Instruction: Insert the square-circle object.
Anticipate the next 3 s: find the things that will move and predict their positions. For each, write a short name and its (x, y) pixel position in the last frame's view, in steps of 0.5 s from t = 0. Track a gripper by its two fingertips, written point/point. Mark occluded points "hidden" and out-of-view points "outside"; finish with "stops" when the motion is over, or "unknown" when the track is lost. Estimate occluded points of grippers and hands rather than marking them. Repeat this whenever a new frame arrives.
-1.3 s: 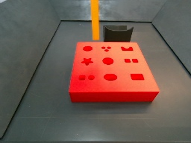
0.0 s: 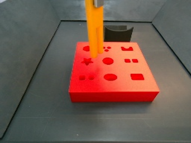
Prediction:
orange two-pronged peg: (95, 24) (91, 33) (87, 43) (86, 46) (85, 52) (86, 57) (85, 62)
robot gripper: (99, 7)/(91, 5) (93, 20)/(89, 18) (87, 33)/(87, 30) (85, 37)/(85, 34) (84, 44)/(85, 40) (85, 50)/(86, 47) (84, 56)/(86, 53)

